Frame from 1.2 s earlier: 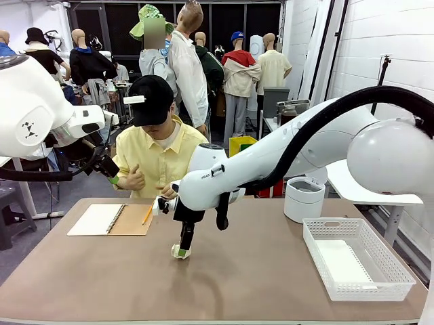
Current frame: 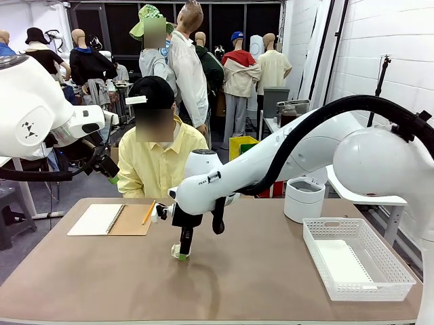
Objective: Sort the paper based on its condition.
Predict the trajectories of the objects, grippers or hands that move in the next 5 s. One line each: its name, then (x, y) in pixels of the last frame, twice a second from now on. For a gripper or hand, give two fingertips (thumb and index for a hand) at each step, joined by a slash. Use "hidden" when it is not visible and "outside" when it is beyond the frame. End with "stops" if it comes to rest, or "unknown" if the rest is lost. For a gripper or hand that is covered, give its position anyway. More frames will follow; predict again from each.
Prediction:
crumpled white paper: (181, 251) (181, 248) (188, 234) (224, 205) (259, 187) (270, 180) (281, 174) (290, 174) (296, 176) (303, 179) (306, 181)
robot's right gripper: (184, 244)/(181, 261) (184, 251)/(182, 258) (186, 242)/(185, 244) (226, 205)/(224, 207) (261, 191)/(259, 193) (261, 191)/(259, 193) (277, 179)/(275, 182) (296, 171)/(293, 174) (301, 174)/(299, 176) (306, 178)/(303, 181) (308, 182)/(306, 184)

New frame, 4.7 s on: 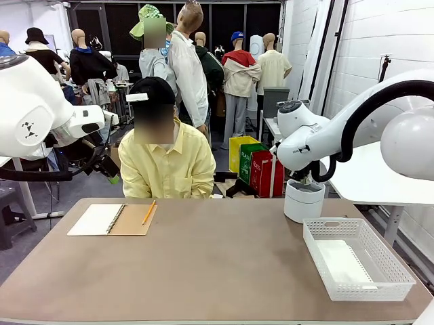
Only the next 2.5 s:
hand on the left: outside outside outside outside (132, 190)/(128, 196) (128, 198)/(124, 202)
robot's right gripper: (307, 180)/(304, 183) (309, 181)/(305, 185) (314, 176)/(302, 187) (315, 169)/(299, 182) stops

